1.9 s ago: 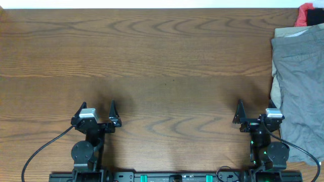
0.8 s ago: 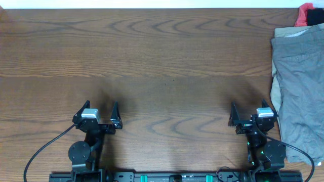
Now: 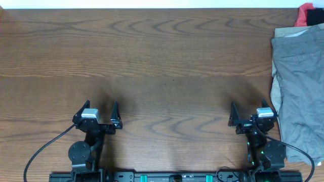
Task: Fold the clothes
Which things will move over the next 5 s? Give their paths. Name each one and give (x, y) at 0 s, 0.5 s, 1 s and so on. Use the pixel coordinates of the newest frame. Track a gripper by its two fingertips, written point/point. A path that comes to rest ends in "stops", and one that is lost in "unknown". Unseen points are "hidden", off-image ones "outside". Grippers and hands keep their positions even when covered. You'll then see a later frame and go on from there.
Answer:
grey shorts: (304, 94) (304, 94) (304, 94) (304, 94) (304, 94) (304, 94) (304, 94) (304, 94) (304, 93) (304, 93) (292, 84)
robot's right gripper: (233, 102)/(261, 100) (233, 102)/(261, 100) (228, 103)/(254, 99) (223, 105)/(236, 103) (232, 96)/(252, 90) (250, 38)/(280, 42) (264, 29)/(290, 26) (270, 50)/(287, 46) (282, 48)/(282, 48) (289, 41)/(289, 41) (275, 12)/(275, 12)

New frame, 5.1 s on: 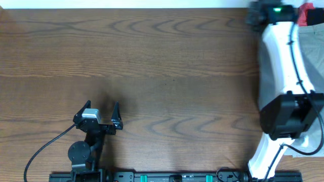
grey shorts: (290, 82) (201, 73) (188, 76) (175, 78) (170, 79) (170, 79) (170, 79) (170, 79) (167, 80) (160, 82) (154, 84)
robot's left gripper: (91, 101)/(117, 103) (91, 101)/(117, 103) (91, 101)/(117, 103) (91, 101)/(117, 103) (98, 101)/(123, 105) (98, 100)/(122, 102) (98, 83)/(121, 81) (94, 91)/(113, 84) (106, 88)/(120, 83) (112, 95)/(112, 95) (97, 74)/(97, 74)
robot's right gripper: (253, 11)/(253, 11) (137, 57)/(137, 57) (127, 71)/(149, 58) (218, 50)/(246, 51) (249, 52)/(274, 62) stops

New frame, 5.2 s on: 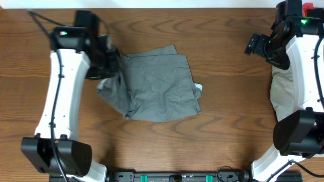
grey shorts: (151, 84) (161, 84) (163, 85) (163, 85) (163, 85) (163, 85) (163, 85) (163, 85) (146, 75) (128, 66) (86, 57)
robot's left gripper: (113, 74)/(113, 74) (149, 72)/(149, 72) (165, 80)/(174, 81) (160, 86)/(169, 87) (175, 98)/(180, 98) (188, 107)/(192, 108) (159, 82)/(177, 82) (115, 80)/(134, 74) (130, 88)/(140, 84) (124, 69)/(124, 68) (44, 77)/(44, 76)

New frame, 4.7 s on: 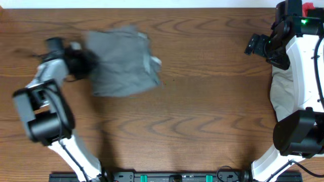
grey shorts: (121, 62) (62, 53) (56, 44) (54, 56) (62, 41) (61, 38) stops
robot's left gripper: (89, 64)/(89, 64) (43, 75)/(44, 74) (62, 60)/(62, 59) (46, 81)/(46, 81) (67, 59)/(67, 59) (57, 59)/(58, 58) (56, 54)/(57, 52) (49, 72)/(61, 54) (58, 108)/(76, 85) (71, 155)/(94, 134) (62, 144)/(90, 129)

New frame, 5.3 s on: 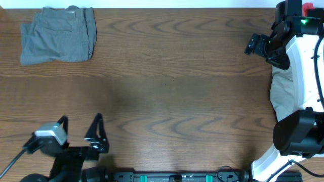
robot's left gripper: (69, 112)/(101, 111) (83, 99)/(112, 101) (86, 103)/(112, 101) stops
robot's right gripper: (248, 53)/(273, 63) (248, 53)/(273, 63) (248, 53)/(273, 63) (248, 53)/(273, 63) (248, 53)/(273, 63) (248, 52)/(273, 62) (263, 44)/(297, 54) (254, 82)/(285, 85) (239, 99)/(266, 99) (236, 100)/(262, 99) (234, 102)/(261, 99)

